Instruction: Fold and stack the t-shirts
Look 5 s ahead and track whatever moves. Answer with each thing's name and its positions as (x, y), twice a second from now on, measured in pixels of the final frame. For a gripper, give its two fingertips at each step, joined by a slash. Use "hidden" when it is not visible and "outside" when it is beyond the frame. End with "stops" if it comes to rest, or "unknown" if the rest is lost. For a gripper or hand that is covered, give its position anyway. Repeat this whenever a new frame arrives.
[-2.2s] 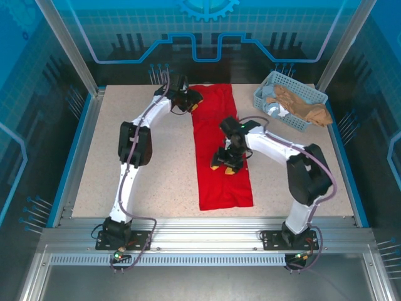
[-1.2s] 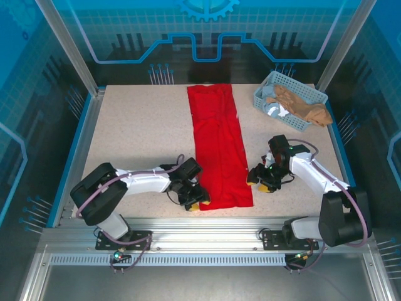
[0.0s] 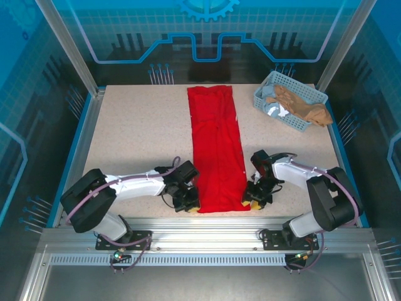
red t-shirt with teddy bear print: (217, 151) (216, 144) (215, 136) (214, 129) (213, 127) (213, 127) (213, 127) (212, 128) (216, 152) (218, 156) (219, 155)
robot's left gripper: (197, 210)/(197, 210) (192, 214)/(192, 214) (199, 175)/(199, 175) (198, 129)/(198, 129) (190, 129)/(198, 120) (185, 172)/(192, 162) (195, 163)/(197, 159) (195, 162)/(195, 162) (192, 183)/(192, 183) (195, 168)/(195, 168) (198, 141)/(198, 141)
robot's right gripper: (244, 205)/(251, 208) (245, 208)/(245, 208) (240, 177)/(240, 177) (234, 134)/(234, 134) (230, 120)/(240, 126) (239, 156)/(249, 163) (234, 158)/(242, 164) (237, 161)/(237, 161) (239, 187)/(239, 187) (242, 171)/(242, 171) (240, 147)/(240, 147)

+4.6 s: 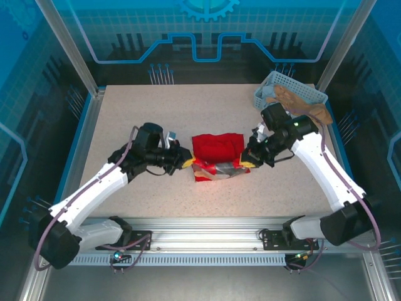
red t-shirt with teddy bear print: (219, 156) (219, 155) (219, 152) (219, 152) (213, 151) (190, 146) (187, 145) (174, 136) (142, 113) (137, 103) (137, 103)
robot's left gripper: (195, 159)/(195, 159) (199, 136)/(200, 136) (195, 125)/(200, 118) (198, 138)/(205, 131) (194, 145)/(197, 142) (164, 141)/(169, 136) (198, 155)/(203, 147) (179, 148)/(182, 141) (145, 120)/(147, 114) (141, 111)/(145, 101) (128, 110)/(139, 90)
robot's right gripper: (241, 164)/(242, 164) (240, 143)/(241, 143) (240, 113)/(249, 120) (243, 142)/(250, 146) (234, 146)/(237, 147) (219, 139)/(227, 143) (232, 146)/(239, 151) (235, 148)/(242, 153) (238, 151)/(245, 156) (237, 142)/(245, 148) (250, 114)/(266, 124)

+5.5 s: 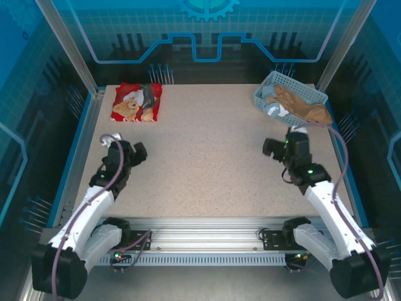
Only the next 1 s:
robot's left gripper: (116, 155)/(138, 146) (123, 145)/(145, 141) (125, 142)/(146, 139)
robot's right gripper: (270, 142)/(294, 148) (267, 147)/(289, 147) (263, 143)/(285, 142)

